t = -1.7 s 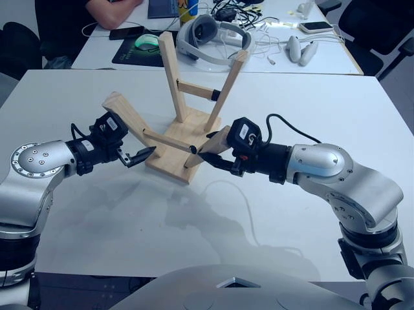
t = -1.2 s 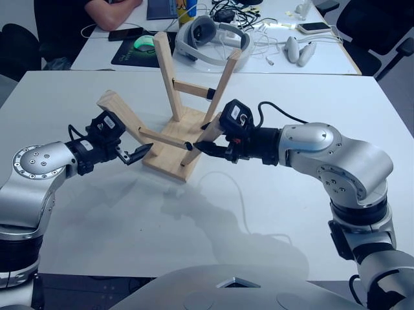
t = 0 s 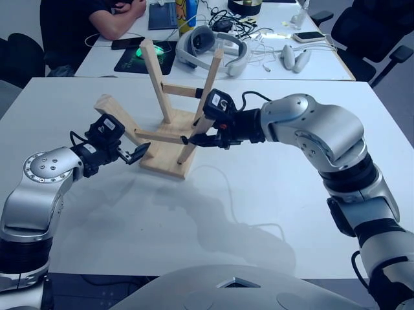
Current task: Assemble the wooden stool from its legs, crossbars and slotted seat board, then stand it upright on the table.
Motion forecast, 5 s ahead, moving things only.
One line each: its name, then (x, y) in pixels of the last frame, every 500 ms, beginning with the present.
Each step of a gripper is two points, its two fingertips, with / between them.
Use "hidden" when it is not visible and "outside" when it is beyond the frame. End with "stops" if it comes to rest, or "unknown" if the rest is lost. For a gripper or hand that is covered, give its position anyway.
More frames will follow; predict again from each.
wooden stool: (171, 121) (167, 120) (163, 120) (161, 118) (160, 116) (160, 113) (167, 106) (192, 105) (204, 106) (207, 105) (208, 105)
left gripper: (151, 142)/(127, 123) (149, 141)/(126, 123) (146, 140)/(123, 123) (146, 138)/(122, 123) (149, 136)/(124, 121) (151, 134)/(125, 120) (166, 146)/(142, 128) (194, 164)/(172, 140) (195, 158)/(173, 133) (199, 161)/(180, 136) (201, 163)/(185, 137)
right gripper: (187, 140)/(193, 124) (180, 141)/(186, 124) (174, 138)/(179, 122) (172, 134)/(177, 117) (172, 129)/(179, 112) (173, 124)/(180, 106) (177, 110)/(186, 98) (191, 124)/(201, 112) (209, 107)/(218, 100) (234, 56)/(243, 53) (267, 13)/(274, 13)

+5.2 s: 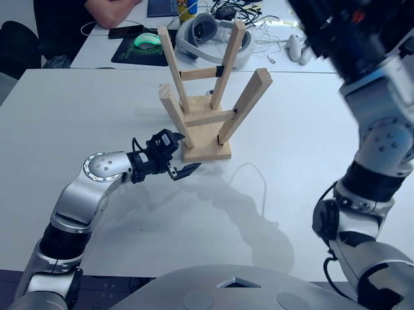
wooden stool: (208, 105) (208, 105) (208, 105) (208, 105) (208, 105) (205, 105) (205, 105) (207, 111) (208, 113) (210, 114) (213, 116)
left gripper: (201, 163)/(185, 136) (199, 172)/(184, 147) (195, 161)/(179, 143) (187, 152)/(176, 141) (191, 149)/(175, 132) (197, 145)/(177, 128) (193, 141)/(181, 132) (193, 149)/(181, 139) (194, 150)/(182, 140) (196, 151)/(184, 141) (198, 153)/(186, 144)
right gripper: (285, 0)/(291, 0) (259, 0)/(270, 0) (250, 8)/(256, 6) (248, 19)/(253, 18) (246, 20)/(251, 19) (241, 21)/(245, 19) (257, 5)/(261, 3) (289, 0)/(295, 0) outside outside outside

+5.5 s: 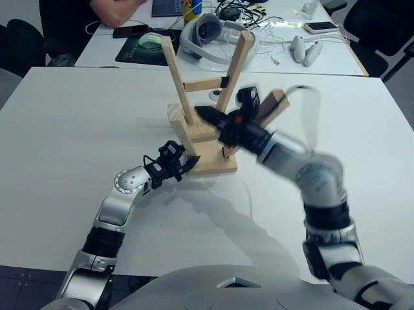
wooden stool: (215, 118) (228, 123) (218, 117) (213, 114) (214, 116) (215, 117) (215, 117) (215, 116) (214, 116) stops
left gripper: (201, 156)/(188, 146) (211, 161)/(199, 151) (204, 156)/(191, 147) (200, 154)/(186, 145) (200, 155)/(187, 146) (201, 156)/(187, 146) (201, 155)/(187, 146) (201, 154)/(187, 145) stops
right gripper: (195, 108)/(197, 106) outside outside outside outside outside outside (248, 25)/(251, 23) (263, 19)/(266, 17) (281, 12)/(285, 10) (286, 25)/(290, 23)

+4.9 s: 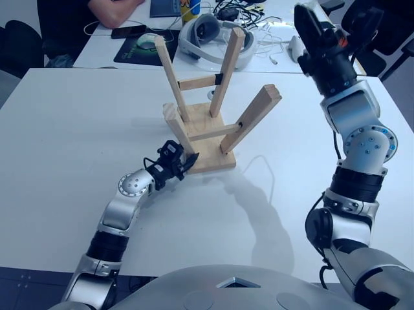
wooden stool: (212, 114) (209, 115) (195, 113) (199, 115) (206, 119) (208, 121) stops
left gripper: (199, 152)/(186, 143) (196, 152)/(183, 142) (185, 152)/(171, 144) (185, 154)/(170, 144) (182, 155)/(160, 144) (158, 147)/(118, 139) (134, 125)/(87, 128) (123, 123)/(92, 128) (134, 117)/(126, 117) (89, 105)/(84, 105) (57, 96)/(54, 96)
right gripper: (296, 6)/(301, 5) (246, 100)/(249, 98) (239, 125)/(241, 123) (239, 127)/(241, 126) (251, 129)/(253, 127) (278, 128)/(281, 127) (288, 113)/(291, 112) (285, 118)/(288, 116) (287, 131)/(290, 130) (322, 119)/(325, 118) (347, 110)/(351, 110)

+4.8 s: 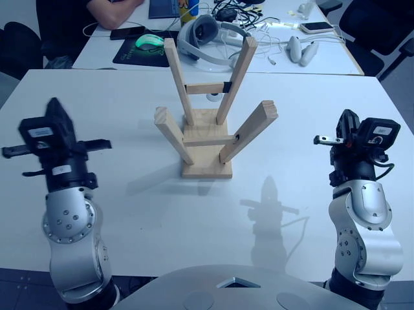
wooden stool: (209, 121) (210, 121) (212, 121) (213, 121) (220, 120) (204, 124) (189, 129) (189, 129) (190, 127) (188, 129) (192, 140)
left gripper: (56, 98)/(52, 98) (59, 94)/(55, 94) (62, 90)/(58, 90) (65, 87)/(61, 87) (166, 85)/(163, 85) (147, 102)/(144, 101) (129, 119)/(125, 118) (148, 157)/(146, 156) (164, 178)/(162, 176) (160, 171)/(158, 169) (154, 165)/(153, 162)
right gripper: (345, 110)/(349, 109) (350, 111)/(353, 110) (354, 112)/(358, 112) (358, 114)/(362, 113) (250, 134)/(252, 132) (219, 149)/(221, 147) (188, 164)/(189, 162) (223, 160)/(224, 158) (240, 142)/(242, 140) (230, 135)/(231, 133) (227, 162)/(228, 160)

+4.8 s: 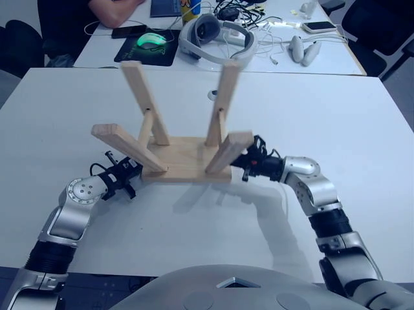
wooden stool: (182, 136) (206, 145) (208, 138) (209, 132) (209, 132) (209, 132) (209, 132) (209, 132) (208, 147) (207, 170) (209, 182)
left gripper: (145, 165)/(144, 163) (168, 165)/(166, 162) (174, 166)/(172, 163) (172, 164)/(169, 160) (156, 156)/(147, 146) (144, 158)/(128, 145) (149, 167)/(144, 163) (158, 168)/(157, 167) (160, 183)/(159, 181) (157, 203)/(156, 201) (157, 215)/(156, 212)
right gripper: (224, 161)/(224, 158) (233, 163)/(234, 161) (229, 149)/(230, 147) (235, 141)/(236, 137) (258, 153)/(265, 143) (254, 161)/(266, 151) (255, 166)/(258, 162) (251, 170)/(252, 168) (252, 186)/(253, 184) (254, 212)/(255, 209) (259, 219)/(259, 216)

